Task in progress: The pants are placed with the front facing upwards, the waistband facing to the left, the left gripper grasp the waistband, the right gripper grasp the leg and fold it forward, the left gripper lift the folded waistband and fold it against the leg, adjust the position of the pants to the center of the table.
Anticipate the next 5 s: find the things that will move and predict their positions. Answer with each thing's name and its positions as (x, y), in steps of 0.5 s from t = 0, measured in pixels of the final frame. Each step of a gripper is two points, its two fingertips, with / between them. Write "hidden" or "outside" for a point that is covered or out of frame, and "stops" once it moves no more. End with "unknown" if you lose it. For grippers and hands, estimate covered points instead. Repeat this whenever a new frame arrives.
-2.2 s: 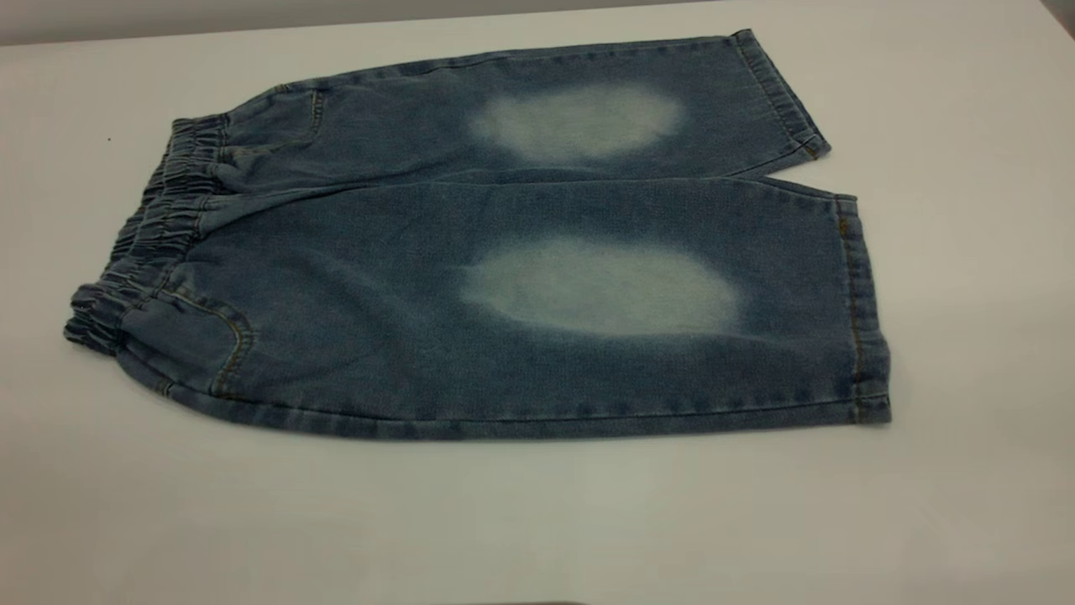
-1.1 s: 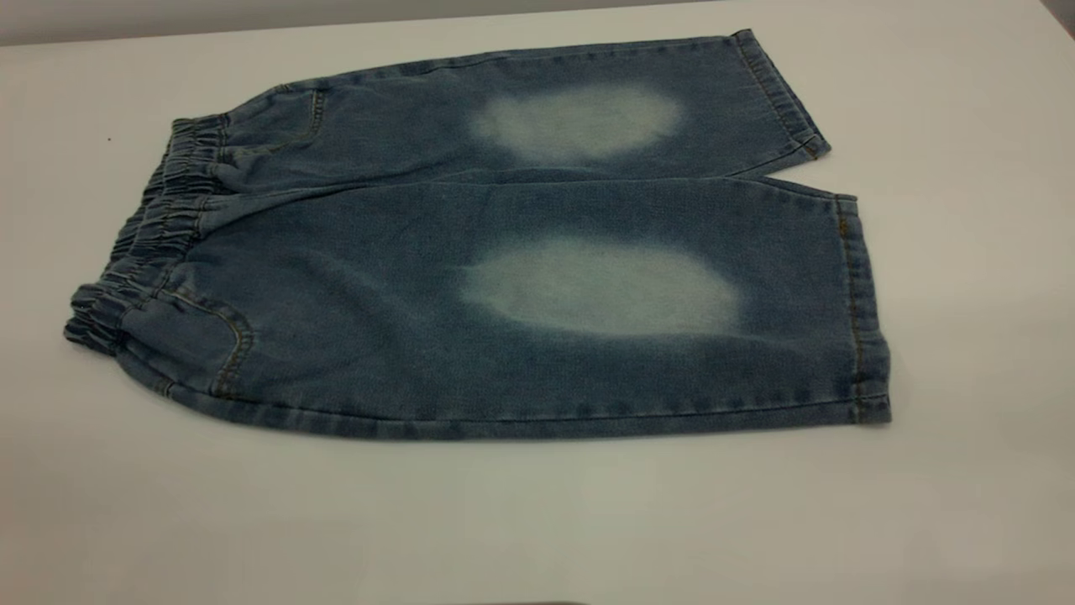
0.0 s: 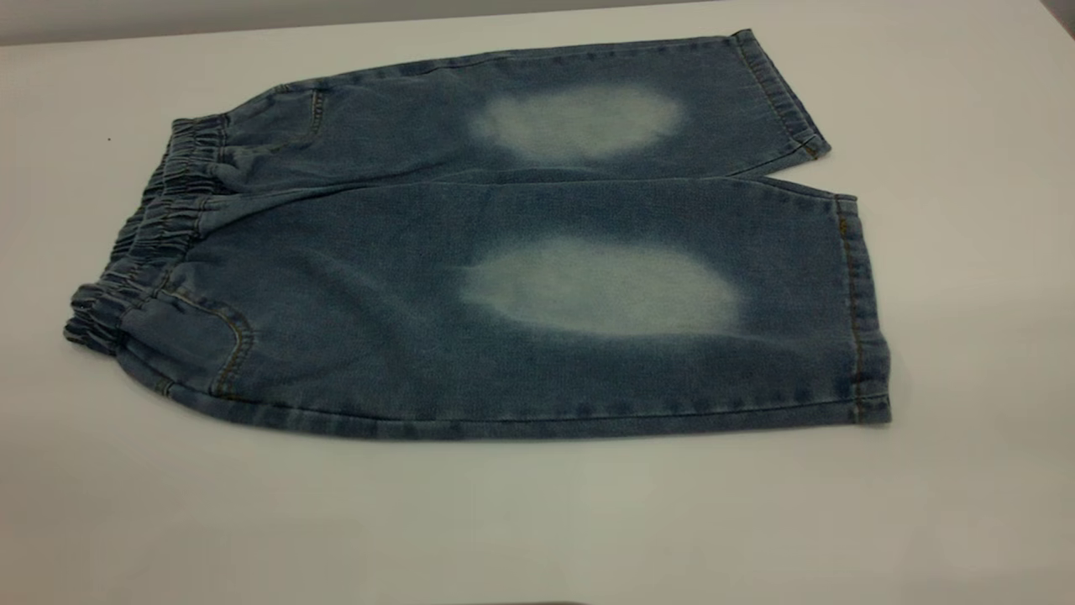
robot's left gripper: outside outside outside outside/(7, 137) outside/(49, 242) outside/(67, 282) outside/(84, 284) (22, 326)/(103, 298) (46, 318)/(93, 300) (71, 299)/(74, 298) (47, 206)/(49, 206)

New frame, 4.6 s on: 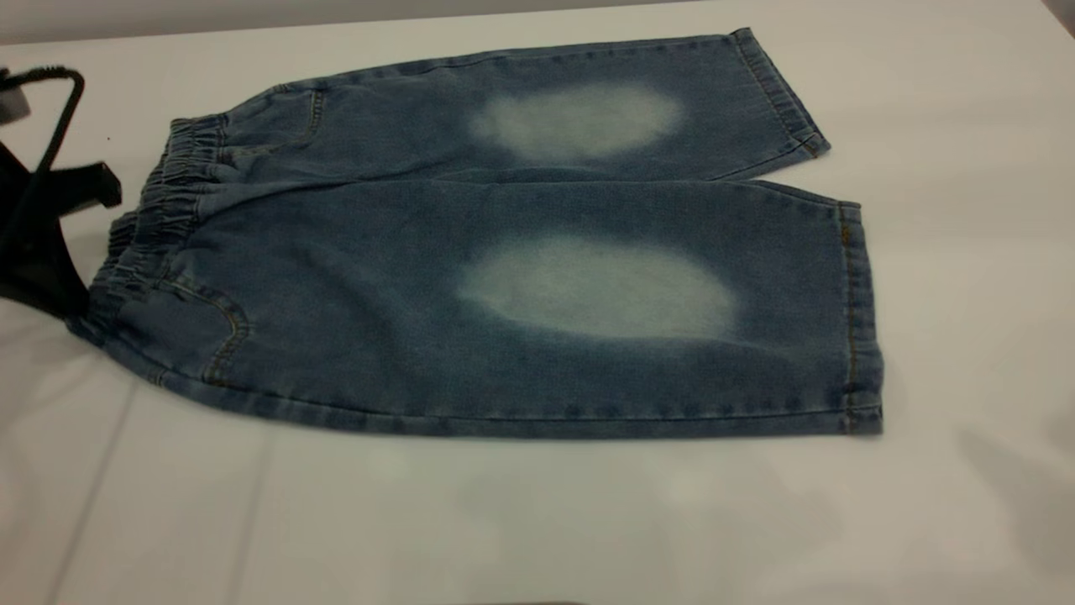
blue denim pants: (499, 244) (493, 245) (490, 245) (490, 245) (490, 245) (490, 245) (490, 246) (488, 247) (488, 246) (495, 205) (501, 170)
robot's left gripper: (73, 285)/(75, 284) (41, 193)/(43, 192) (41, 192)/(43, 191) (41, 192)/(43, 191) (41, 192)/(43, 191) (41, 192)/(43, 191) (41, 192)/(43, 191) (41, 192)/(43, 191) (39, 186)/(42, 186) (38, 132)/(41, 131) (38, 51)/(40, 50)
robot's right gripper: outside (1055, 15)/outside (847, 265)/(922, 278) (801, 397)/(876, 395) (796, 442)/(872, 433) (776, 438)/(850, 422) (786, 465)/(857, 450) (815, 448)/(832, 445) (805, 414)/(807, 414) (736, 193)/(738, 193) (797, 71)/(800, 71)

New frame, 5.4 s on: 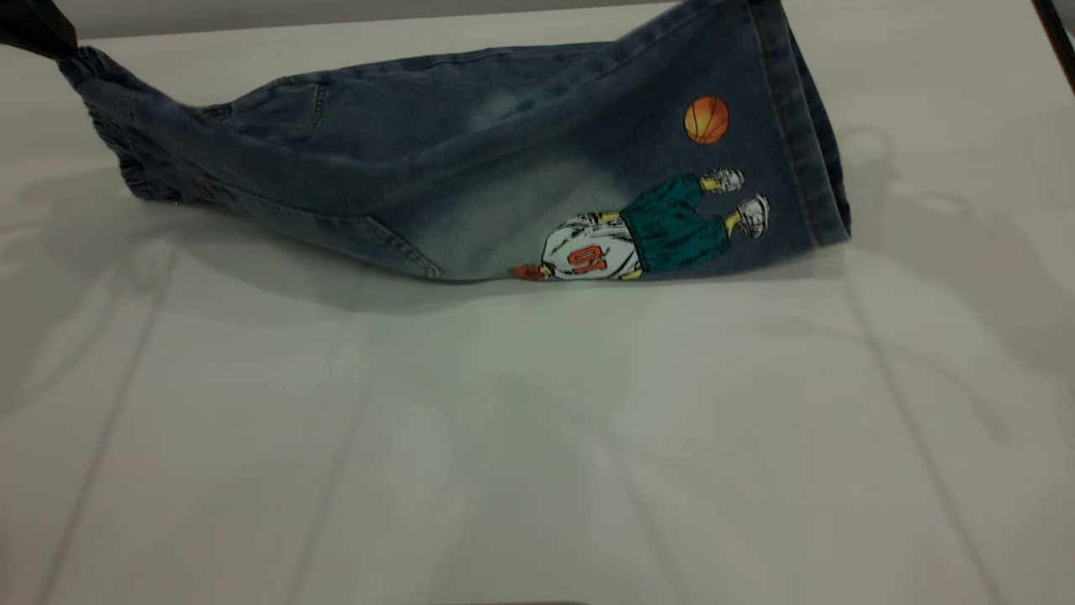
blue denim pants: (501, 153) (484, 137) (454, 106) (452, 108) (456, 114) (457, 116) (457, 116) (457, 116) (461, 115) (467, 113) (478, 112)
robot's left gripper: (48, 7)/(50, 6) (48, 11)/(50, 10) outside outside outside outside (21, 5)/outside (94, 57)/(137, 50) (132, 99)/(172, 90) (140, 74)/(179, 63) (164, 88)/(201, 75)
robot's right gripper: outside outside outside outside outside outside (572, 27)/(627, 33) (556, 52)/(609, 57) stops

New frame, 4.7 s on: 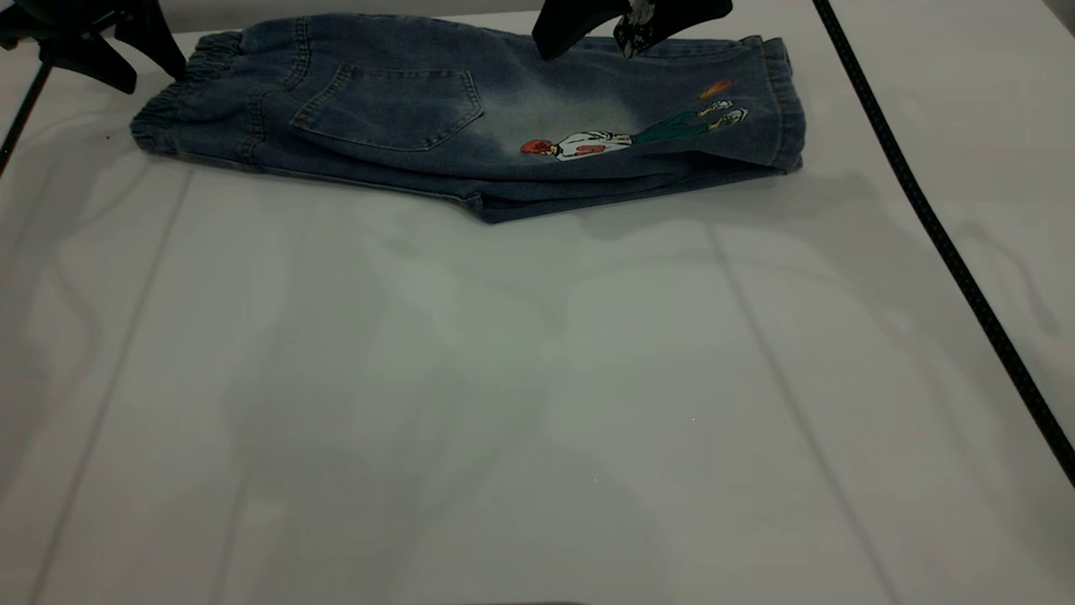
blue denim pants: (470, 113) (482, 111) (478, 110) (464, 105) (483, 111) (511, 113) (546, 112) (575, 114) (591, 118) stops
robot's left gripper: (137, 51)/(176, 40) (177, 95)/(213, 80) (195, 76)/(199, 75) outside outside outside outside outside outside outside/(631, 11) (607, 69)/(656, 91)
robot's right gripper: (557, 47)/(611, 51) (557, 47)/(611, 51) (553, 37)/(606, 35) (486, 35)/(540, 24) (483, 142)/(532, 133) (459, 115)/(505, 113) (699, 8)/(748, 19) outside outside outside outside

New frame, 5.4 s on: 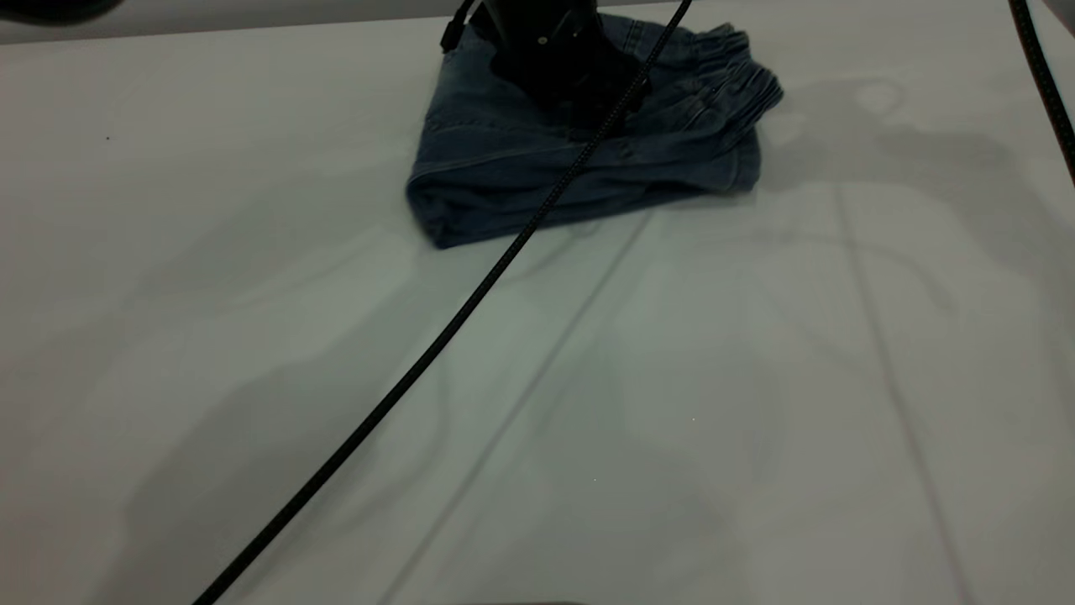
blue denim pants: (584, 126) (573, 188) (564, 235) stops
robot's left gripper: (593, 98)/(642, 120) (556, 207)/(610, 222) (567, 201)/(624, 213) outside outside outside outside outside outside outside outside

